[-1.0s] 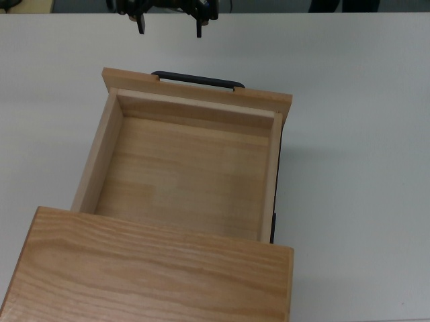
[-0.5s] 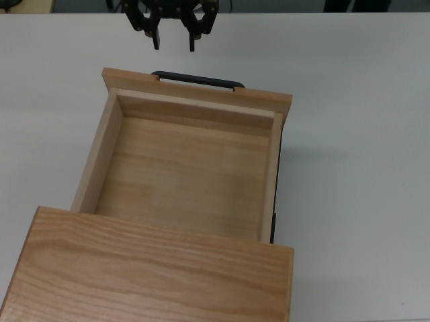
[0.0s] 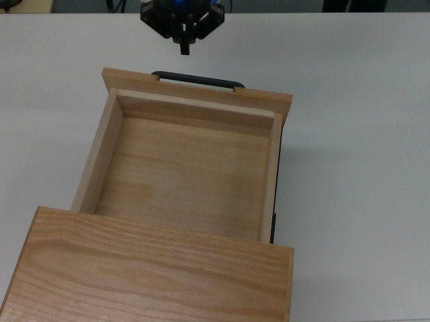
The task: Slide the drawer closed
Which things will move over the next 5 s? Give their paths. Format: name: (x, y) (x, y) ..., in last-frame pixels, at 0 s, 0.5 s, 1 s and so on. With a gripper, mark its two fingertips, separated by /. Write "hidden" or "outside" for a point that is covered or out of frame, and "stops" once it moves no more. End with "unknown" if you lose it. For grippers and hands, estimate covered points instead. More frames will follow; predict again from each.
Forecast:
wooden drawer with black handle: (186, 166) (186, 166) (179, 194) (171, 233) (161, 277) (155, 300) (154, 307) stops
black two-finger gripper: (183, 54)/(187, 54) (191, 82)/(195, 82) (185, 112)/(190, 113) (180, 152)/(185, 152) (167, 184)/(171, 185) (159, 202)/(164, 203) (159, 200)/(164, 201) (155, 155)/(162, 155) (152, 87)/(171, 88) (138, 61)/(185, 63) (134, 58)/(191, 60)

